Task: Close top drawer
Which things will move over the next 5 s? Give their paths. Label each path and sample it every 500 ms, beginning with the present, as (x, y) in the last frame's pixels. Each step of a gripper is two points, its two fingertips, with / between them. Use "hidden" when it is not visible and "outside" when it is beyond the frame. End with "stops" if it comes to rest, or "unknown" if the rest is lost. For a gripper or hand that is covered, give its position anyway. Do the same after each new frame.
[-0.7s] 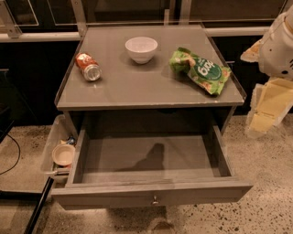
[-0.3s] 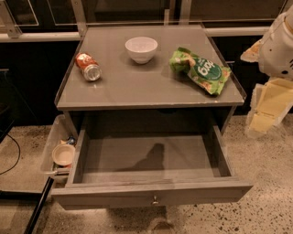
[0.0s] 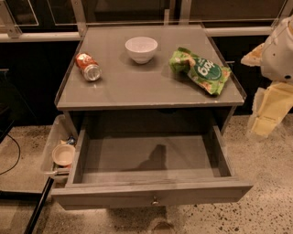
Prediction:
white gripper with yellow fingers: (242, 61)/(253, 138) (243, 92)/(254, 171) (242, 131)/(250, 192) (240, 152)/(244, 187) (238, 172)/(239, 181) (228, 184)/(229, 190) (212, 191)/(213, 196) (199, 196)/(200, 201) (196, 197)/(198, 202) (196, 198)/(198, 203) (195, 188)/(199, 215)

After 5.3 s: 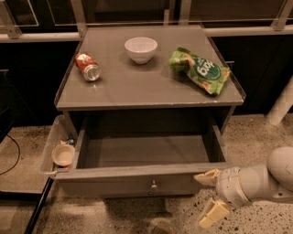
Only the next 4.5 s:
grey wooden drawer: (150, 150) (149, 138) (149, 133) (149, 130) (149, 127) (148, 127) (148, 127) (148, 121) stops
white gripper with yellow fingers: (194, 177)/(201, 225) (185, 165)/(185, 196) (181, 156)/(180, 163) (187, 145)/(186, 149) (188, 143)/(188, 146) (188, 142)/(187, 150) (188, 140)/(186, 159) (197, 122)/(191, 172) (197, 122)/(194, 175) (201, 121)/(202, 179)

